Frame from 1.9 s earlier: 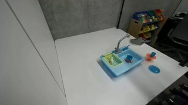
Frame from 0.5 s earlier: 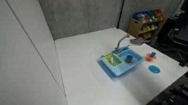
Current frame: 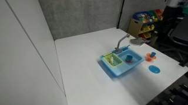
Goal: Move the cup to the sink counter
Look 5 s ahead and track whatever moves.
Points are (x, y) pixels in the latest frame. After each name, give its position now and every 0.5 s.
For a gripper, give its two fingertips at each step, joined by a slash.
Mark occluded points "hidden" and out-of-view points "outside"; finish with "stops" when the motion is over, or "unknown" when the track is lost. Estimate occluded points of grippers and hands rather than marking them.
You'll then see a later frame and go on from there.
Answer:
blue toy cup with handle: (129, 58) (129, 58) (129, 58) (129, 58) (129, 58) (129, 58) (129, 58) (129, 58) (130, 58) (131, 56) (133, 52)
gripper: (164, 33)/(156, 36) (152, 40)/(143, 42) (146, 46)/(137, 48) (142, 50)/(133, 52) (140, 52)/(132, 55) (138, 53)/(130, 56) (133, 54)/(126, 57) (131, 55)/(124, 57) (129, 57)/(126, 59) (129, 55)/(128, 55) (131, 51)/(130, 51)

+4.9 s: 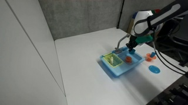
blue toy cup with handle: (132, 52) (137, 54) (140, 59) (137, 62) (133, 62) (131, 62) (130, 62) (127, 63) (125, 63) stops
gripper: (130, 51)/(130, 51) (135, 52)/(134, 52) (139, 59)/(138, 59) (135, 62)/(134, 63) (131, 62)/(131, 62) (130, 62)/(129, 62) (129, 62)/(128, 62) (125, 63)/(125, 64) (123, 63)/(121, 65) (127, 59)/(122, 64) (133, 54)/(127, 58)

